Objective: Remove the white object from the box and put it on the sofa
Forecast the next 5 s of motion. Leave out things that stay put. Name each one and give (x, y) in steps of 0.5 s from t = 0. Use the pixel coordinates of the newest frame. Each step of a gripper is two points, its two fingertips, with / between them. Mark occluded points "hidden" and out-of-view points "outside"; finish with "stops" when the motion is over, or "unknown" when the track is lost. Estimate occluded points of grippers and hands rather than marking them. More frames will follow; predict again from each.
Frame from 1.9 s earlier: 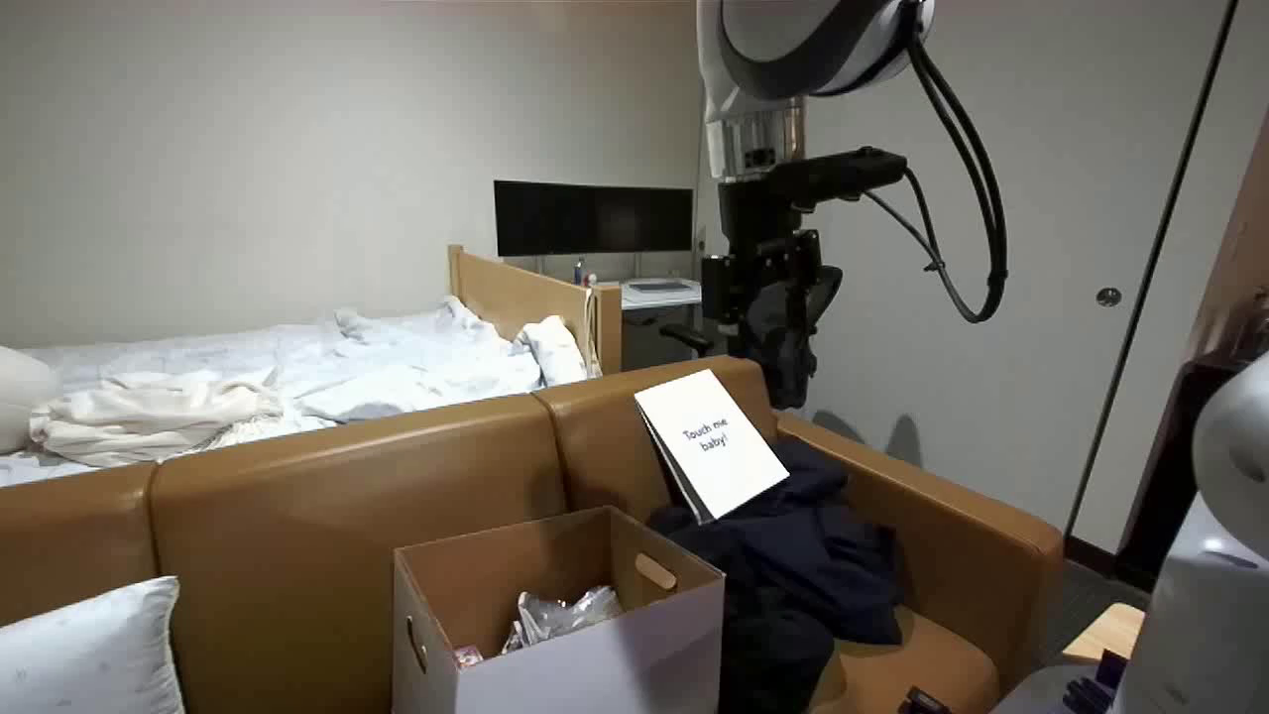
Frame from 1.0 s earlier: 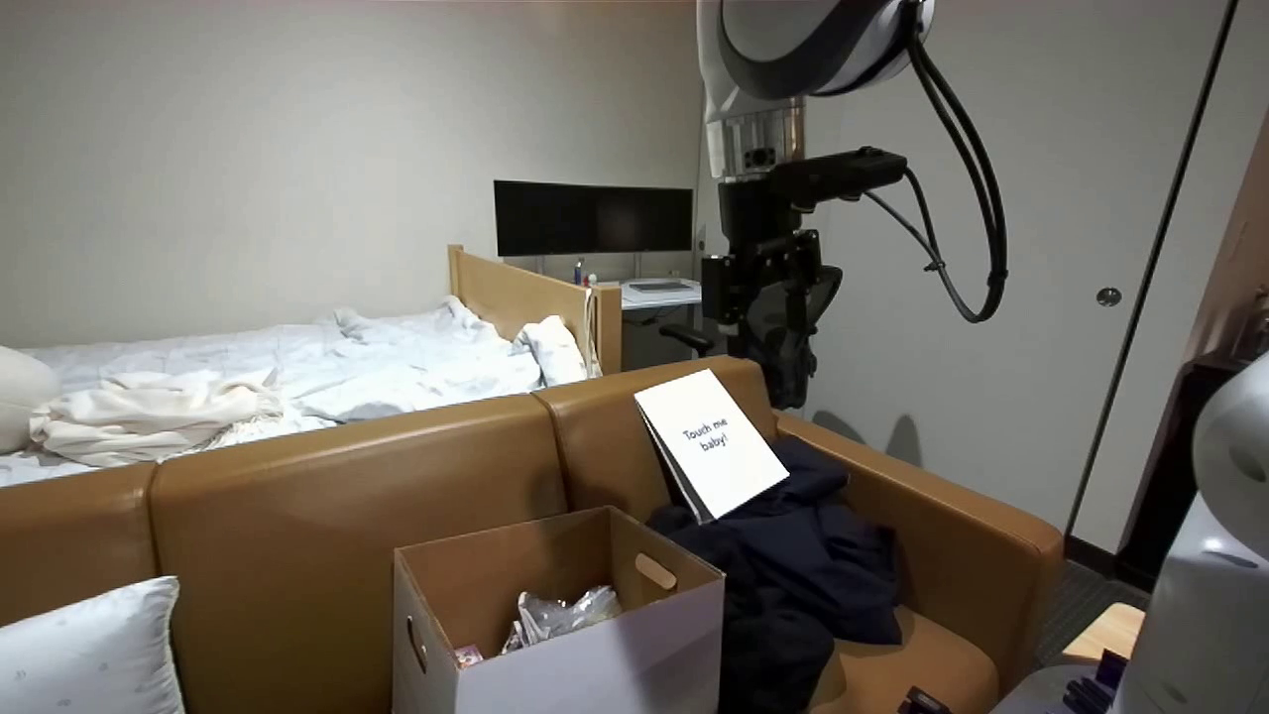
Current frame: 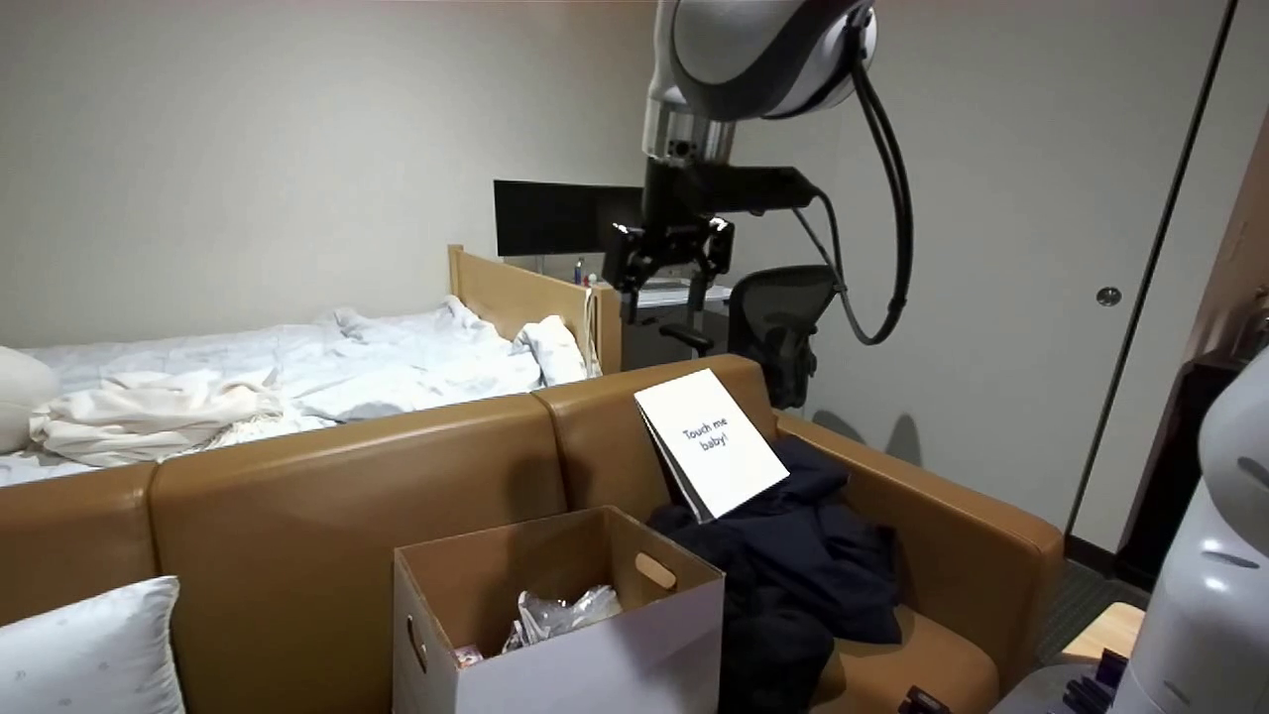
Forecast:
gripper: (697, 309)/(635, 320) (638, 386)/(574, 400) (638, 392)/(574, 406) (613, 408)/(551, 423) (556, 445)/(497, 465) (541, 472)/(485, 494) (543, 480)/(486, 501) (595, 522)/(540, 533) (598, 550)/(547, 545) (611, 584)/(569, 569) (588, 569)/(551, 548)

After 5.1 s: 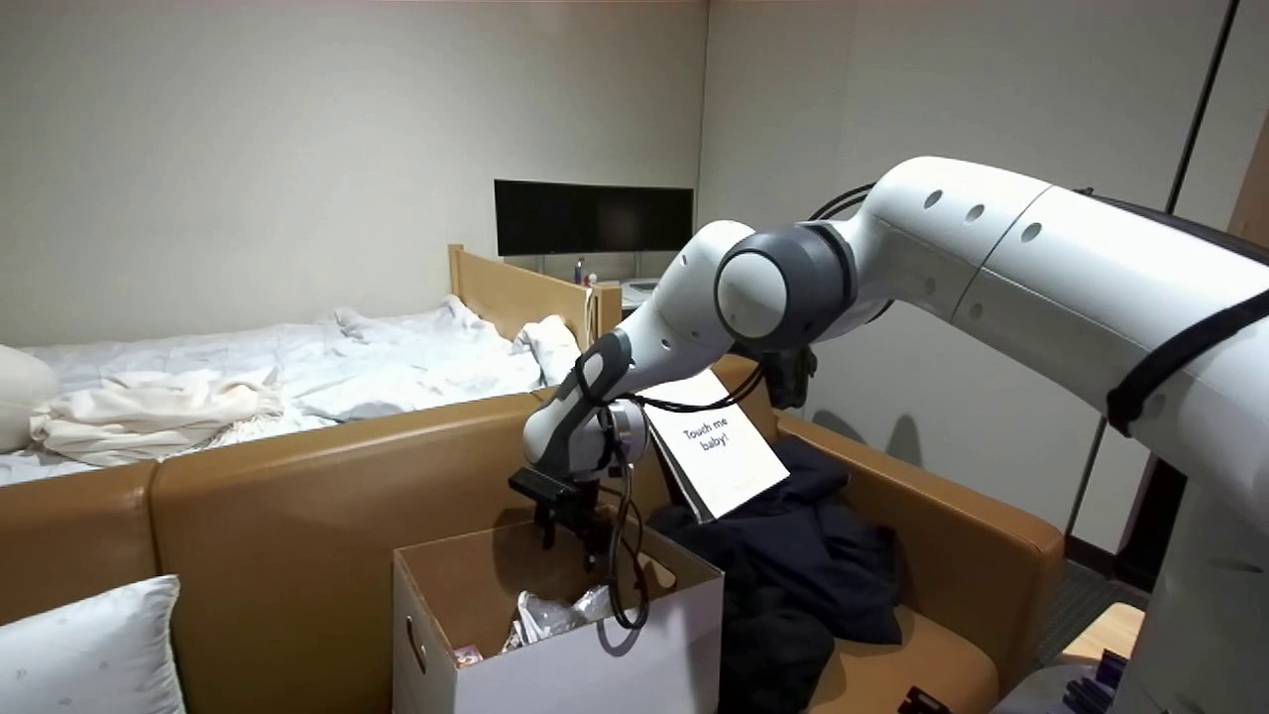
white object wrapped in clear plastic: (555, 631) (555, 631) (555, 631) (555, 631) (555, 631) (555, 632) (555, 633) (555, 637) (555, 637) (555, 626) (557, 601)
gripper: (588, 569)/(551, 548) (598, 583)/(562, 565) (608, 570)/(570, 557) (607, 546)/(564, 541) (592, 603)/(555, 589) (578, 622)/(547, 599) (580, 626)/(548, 603) (580, 643)/(545, 616) (575, 647)/(550, 627) (571, 642)/(554, 626) (571, 609)/(554, 596)

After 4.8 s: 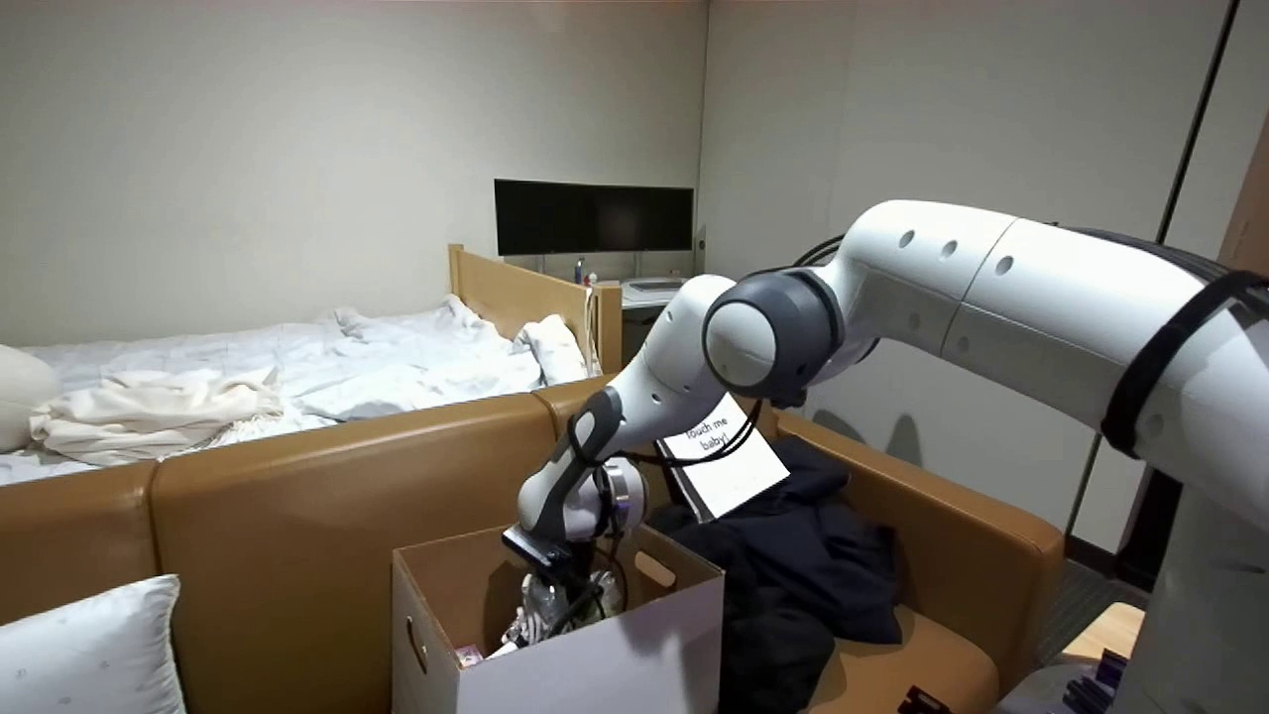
white object wrapped in clear plastic: (555, 619) (561, 572) (594, 491) (678, 397) (812, 356) (825, 400) (819, 457) (816, 515) (849, 560) stops
gripper: (570, 629)/(554, 616) (589, 574)/(572, 562) (623, 496)/(607, 485) (698, 407)/(687, 396) (828, 364)/(818, 358) (873, 368)/(862, 365) (827, 417)/(819, 410) (810, 425)/(792, 413) (818, 383)/(782, 379) (807, 353)/(766, 348) (781, 351)/(743, 338)

